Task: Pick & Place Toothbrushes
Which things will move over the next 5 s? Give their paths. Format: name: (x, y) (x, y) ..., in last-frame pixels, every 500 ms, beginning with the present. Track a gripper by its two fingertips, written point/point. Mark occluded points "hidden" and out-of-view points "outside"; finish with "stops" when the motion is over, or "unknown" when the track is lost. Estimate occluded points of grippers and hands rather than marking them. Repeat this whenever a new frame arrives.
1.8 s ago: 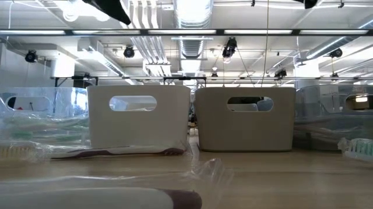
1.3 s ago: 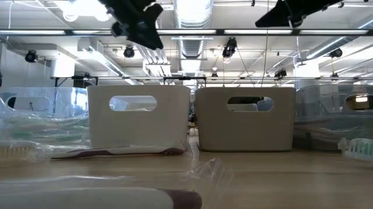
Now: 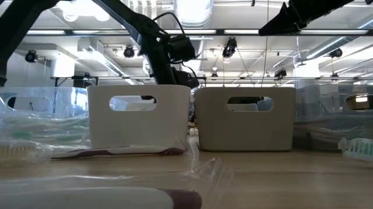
wrapped pink and white toothbrush: hidden hidden hidden hidden hidden hidden hidden (232, 70) (256, 45) (261, 43) (267, 42)
robot's left gripper: (172, 115)/(180, 114) (172, 127)/(181, 126) (171, 135)/(179, 135) (182, 132)/(183, 132) (187, 109)/(187, 109) (185, 101)/(185, 101) (194, 84)/(194, 84) (215, 62)/(215, 63) (235, 36)/(235, 36) (244, 25)/(244, 25) (244, 28)/(244, 28)
robot's right gripper: (258, 34)/(259, 35) (259, 36)/(260, 37) (259, 35)/(260, 37) (259, 36)/(260, 37) (259, 36)/(260, 37) (260, 38)/(261, 39) (267, 54)/(270, 55) (267, 50)/(267, 56) (273, 36)/(270, 48) (269, 31)/(266, 44) (259, 24)/(253, 42)

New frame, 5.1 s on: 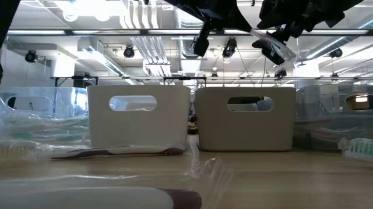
wrapped pink and white toothbrush: (268, 41) (268, 42) (268, 43) (267, 45) (275, 59) (281, 56) (292, 46) (304, 47) (311, 60) (318, 74) (321, 88)
robot's left gripper: (244, 27)/(244, 27) (242, 30)/(241, 31) (242, 32)/(239, 38) (205, 54)/(204, 59) (162, 67)/(166, 66) (145, 51)/(148, 48) (144, 50)/(147, 48) (141, 59)/(144, 57) stops
robot's right gripper: (257, 28)/(252, 45) (253, 36)/(251, 42) (254, 40)/(254, 41) (258, 46)/(258, 47) (269, 65)/(269, 65) (271, 63)/(271, 63) (279, 53)/(280, 54) (293, 53)/(294, 53) (295, 69)/(296, 70) (302, 83)/(303, 83) (303, 94)/(304, 94)

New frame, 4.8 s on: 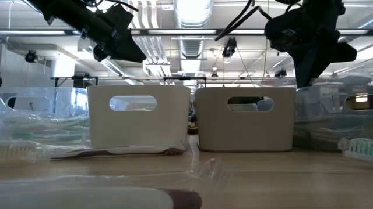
wrapped pink and white toothbrush: (319, 82) (324, 96) (329, 112) (332, 119) stops
robot's left gripper: (141, 59)/(144, 56) (141, 59)/(144, 57) (141, 59)/(144, 57) (141, 59)/(144, 57) (141, 59)/(144, 57) (140, 60)/(144, 57) (140, 60)/(144, 58) (134, 65)/(137, 64) (125, 71)/(128, 70) (128, 95)/(131, 96) (128, 111)/(133, 112)
robot's right gripper: (302, 89)/(303, 90) (307, 101)/(308, 101) (319, 122)/(320, 122) (315, 121)/(320, 121) (296, 84)/(307, 91) (269, 55)/(276, 60) (244, 41)/(247, 42) (240, 27)/(240, 27) (245, 39)/(246, 39) (248, 58)/(250, 57) (245, 62)/(247, 61)

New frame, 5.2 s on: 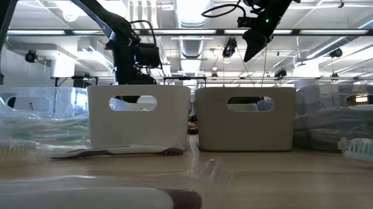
wrapped blue toothbrush: hidden hidden hidden hidden hidden hidden (180, 71) (190, 61) (208, 45) (216, 38) (217, 37)
robot's left gripper: (124, 116)/(130, 116) (119, 123)/(124, 123) (120, 128)/(126, 128) (117, 138)/(122, 139) (124, 138)/(125, 138) (134, 121)/(134, 121) (165, 84)/(165, 84) (189, 45)/(189, 46) (200, 31)/(199, 32) (202, 25)/(202, 27) (202, 22)/(201, 23)
robot's right gripper: (245, 62)/(247, 61) (245, 62)/(246, 61) (245, 62)/(246, 61) (245, 62)/(247, 61) (244, 62)/(246, 61) (245, 62)/(246, 61) (241, 58)/(241, 59) (234, 39)/(233, 45) (224, 34)/(223, 43) (215, 26)/(213, 37) (210, 28)/(209, 36)

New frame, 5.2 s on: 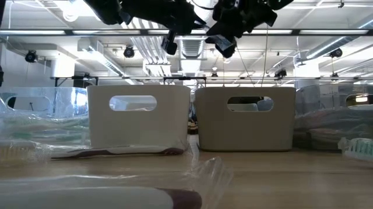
wrapped blue toothbrush: (217, 37) (222, 30) (227, 24) (230, 22) (233, 20) (230, 23) (214, 41) (213, 44) (217, 48) (228, 63) (241, 80)
robot's left gripper: (201, 22)/(201, 24) (202, 22)/(200, 28) (186, 29)/(190, 39) (162, 55)/(166, 52) (153, 44)/(157, 39) (147, 46)/(150, 41) (134, 41)/(137, 36) (132, 37)/(136, 32) stops
robot's right gripper: (207, 35)/(206, 41) (208, 38)/(208, 39) (225, 33)/(225, 33) (231, 34)/(231, 34) (229, 29)/(229, 29) (225, 35)/(226, 35) (214, 51)/(215, 51) (209, 57)/(209, 57) (215, 57)/(216, 57) (236, 79)/(236, 79) (250, 96)/(251, 96)

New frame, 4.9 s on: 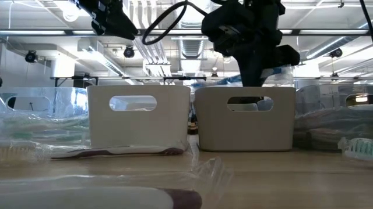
wrapped blue toothbrush: (241, 78) (243, 87) (246, 96) (248, 103) (248, 106) (248, 108) stops
robot's right gripper: (248, 95)/(249, 95) (255, 102)/(255, 102) (256, 116)/(256, 116) (254, 119)/(256, 120) (245, 108)/(255, 112) (244, 95)/(256, 101) (240, 63)/(246, 67) (235, 53)/(237, 54) (229, 33)/(230, 33) (252, 15)/(252, 16) outside

